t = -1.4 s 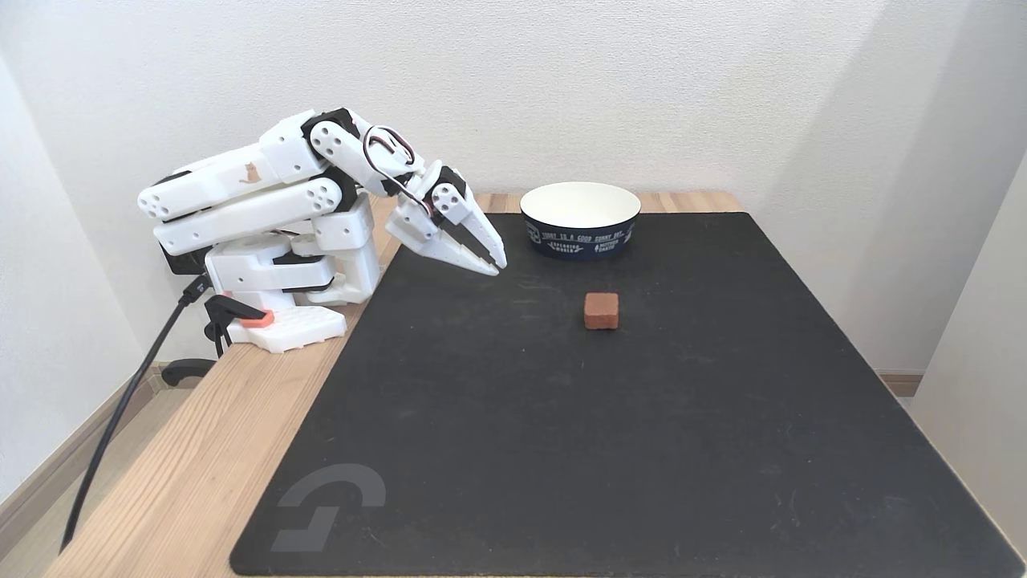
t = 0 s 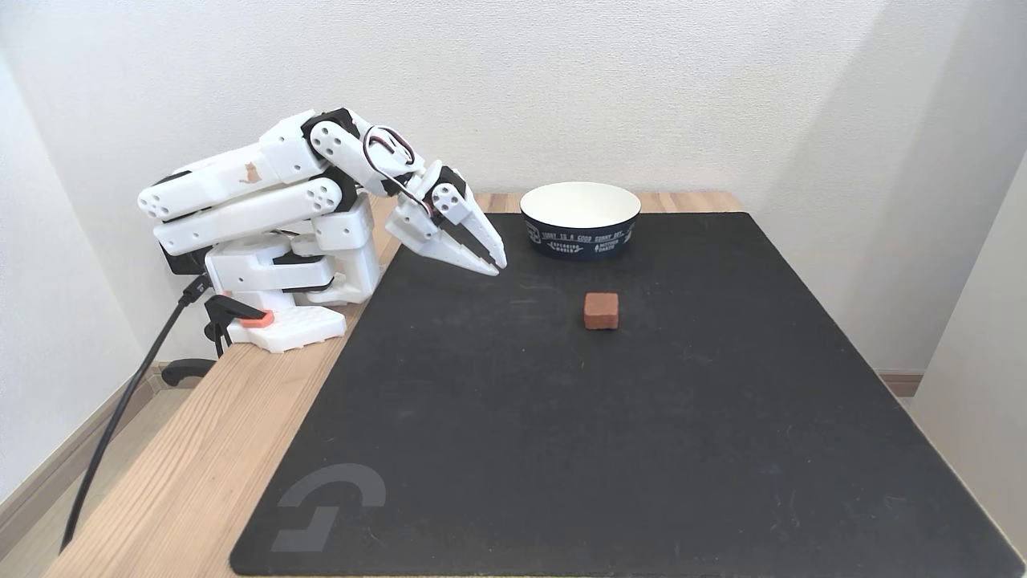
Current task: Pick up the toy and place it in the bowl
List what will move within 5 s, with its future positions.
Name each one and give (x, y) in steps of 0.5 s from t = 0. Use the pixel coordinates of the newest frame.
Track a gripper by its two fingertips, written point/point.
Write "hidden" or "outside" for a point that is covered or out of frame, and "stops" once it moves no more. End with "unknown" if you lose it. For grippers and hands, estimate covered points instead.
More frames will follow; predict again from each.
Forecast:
brown toy block: (602, 311) (602, 311) (602, 311) (602, 311) (602, 311) (602, 311) (602, 311) (600, 282) (598, 232) (596, 182) (593, 200)
white robot gripper: (497, 271)/(504, 265) (497, 271)/(504, 265) (497, 271)/(547, 207) (499, 265)/(553, 195) (514, 247)/(583, 183) (544, 287)/(632, 262) (558, 309)/(650, 296) (567, 290)/(648, 279) (573, 243)/(633, 226) (580, 196)/(619, 174) (577, 199)/(617, 163)

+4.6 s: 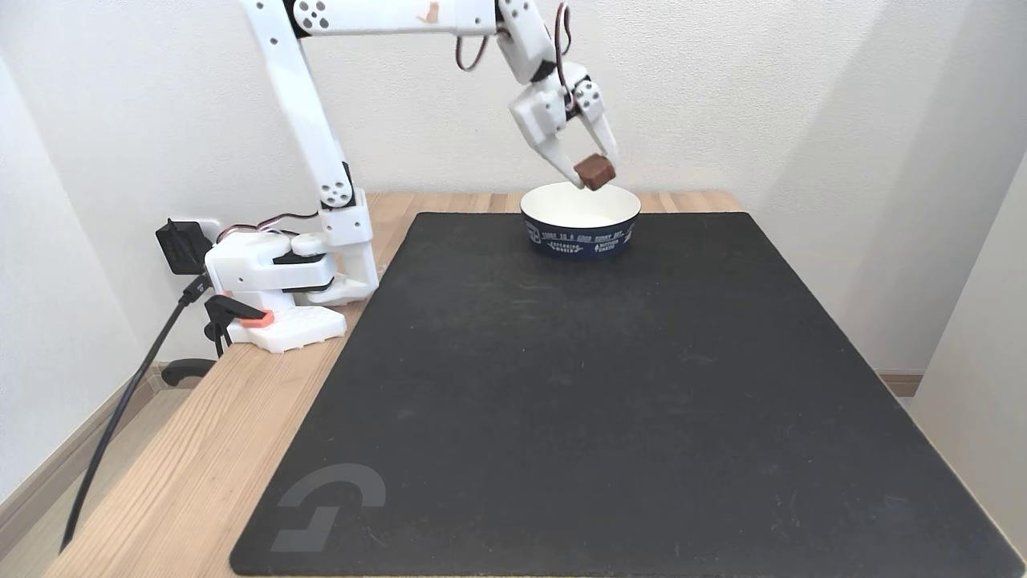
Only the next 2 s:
brown toy block: (595, 172) (592, 207) (588, 220) stops
white robot gripper: (581, 186)/(616, 164) (576, 202)/(617, 163) (597, 177)/(634, 133) (555, 217)/(575, 195) (514, 258)/(523, 247)

